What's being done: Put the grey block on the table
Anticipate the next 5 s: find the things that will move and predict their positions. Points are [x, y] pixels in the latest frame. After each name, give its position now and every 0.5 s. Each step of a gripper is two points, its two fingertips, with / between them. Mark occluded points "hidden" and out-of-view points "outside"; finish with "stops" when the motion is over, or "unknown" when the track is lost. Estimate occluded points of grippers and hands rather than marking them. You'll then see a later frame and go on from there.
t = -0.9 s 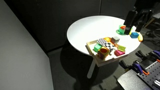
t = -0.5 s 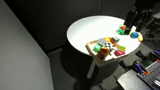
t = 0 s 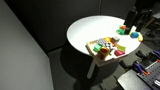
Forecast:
gripper: [137, 32]/[127, 34] [136, 30]/[125, 32] [129, 25]/[119, 26] [122, 27]/[112, 29] [120, 28]/[111, 30] [121, 30]/[112, 31] [120, 32]/[112, 34] [121, 35]/[112, 36] [121, 37]/[113, 38] [121, 38]/[113, 40] [119, 38]/[113, 39]

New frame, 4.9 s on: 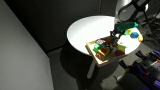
grey block: [114, 40] [115, 38] [120, 34] [126, 33] [128, 38] [132, 43] [135, 43] stops
gripper: [119, 38]/[113, 40] [119, 36]/[114, 37] [125, 33]/[119, 34] [131, 31]/[125, 32] [136, 31]/[129, 32] [138, 29]/[127, 31] [134, 27]/[123, 29] [130, 25]/[120, 27] [137, 25]/[125, 27] [144, 21]/[132, 25] [146, 16]/[134, 20]

